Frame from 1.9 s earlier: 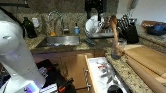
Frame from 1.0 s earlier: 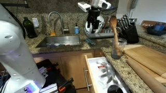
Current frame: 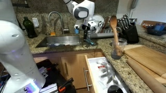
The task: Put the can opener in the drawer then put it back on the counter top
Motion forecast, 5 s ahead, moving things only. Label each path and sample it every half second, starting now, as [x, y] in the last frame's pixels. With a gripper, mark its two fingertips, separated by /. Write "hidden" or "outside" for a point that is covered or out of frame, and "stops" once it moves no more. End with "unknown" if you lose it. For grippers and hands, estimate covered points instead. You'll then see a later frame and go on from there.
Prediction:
teal can opener: [90, 42] [90, 42] [90, 42] [90, 42] [90, 42] [90, 42] [90, 42] [91, 41] [91, 41] [97, 48] [105, 70]
gripper: [84, 42]/[85, 37] [87, 40]/[89, 35] [88, 42]/[91, 37] [89, 45]/[93, 41] [89, 45]/[94, 41] [89, 46]/[93, 42] [90, 45]/[93, 42] [91, 45]/[93, 43] [96, 42]/[97, 40] [94, 39]/[96, 36] [103, 47]/[108, 42]

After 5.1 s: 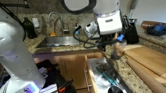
gripper: [104, 50]/[109, 45] [104, 55]/[112, 46] [101, 54]/[108, 46] [102, 57]/[108, 50] [100, 65]/[106, 58] [99, 68]/[106, 62] [100, 72]/[107, 67] [98, 75]/[105, 70] [99, 77]/[105, 72] [99, 78]/[106, 73] [101, 76]/[105, 73]

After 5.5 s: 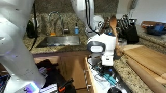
teal can opener: [105, 75] [106, 72] [106, 70] [105, 61] [105, 54] [109, 58] [107, 71] [104, 79] stops
silver metal utensil: hidden [106, 76] [102, 76] [100, 69] [99, 64] [102, 66] [103, 70] [104, 72] [104, 72] hidden hidden
gripper: [102, 76]/[104, 74] [101, 72]/[103, 71] [102, 72]/[103, 70] [99, 64]/[100, 62] [99, 54]/[101, 53] [105, 56]/[107, 54] [106, 68]/[110, 64] [104, 68]/[111, 63] [101, 74]/[109, 69] [104, 84]/[114, 79] [105, 90]/[115, 85]

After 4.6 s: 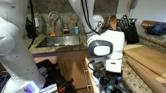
teal can opener: [104, 79] [104, 79] [104, 80] [104, 79] [103, 75] [105, 67] [96, 52] [85, 37] [75, 30] [75, 30] [78, 32]
gripper: [105, 88]/[115, 83] [104, 89]/[114, 84] [105, 88]/[113, 84] [107, 87]/[110, 86] [108, 83]/[110, 82] [113, 68]/[114, 67] [105, 59]/[107, 58] [91, 37]/[93, 36] [77, 29]/[78, 28] [80, 30]/[81, 30] [80, 32]/[81, 32]

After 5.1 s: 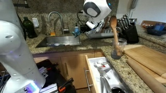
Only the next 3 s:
teal can opener: [79, 32] [85, 35] [89, 37] [95, 41] [92, 42] [89, 42] [89, 42]
clear plastic cup: [118, 49] [118, 49] [118, 49] [118, 48] [115, 47] [110, 47] [108, 47]
wooden spoon: [116, 35] [116, 35] [116, 35] [116, 35] [111, 35] [104, 37] [100, 40]
gripper: [81, 33]/[82, 33] [88, 36]/[90, 36] [88, 38]/[89, 39] [95, 47]/[96, 47] [91, 46]/[92, 46] [88, 45]/[89, 45] [88, 44]/[93, 45]

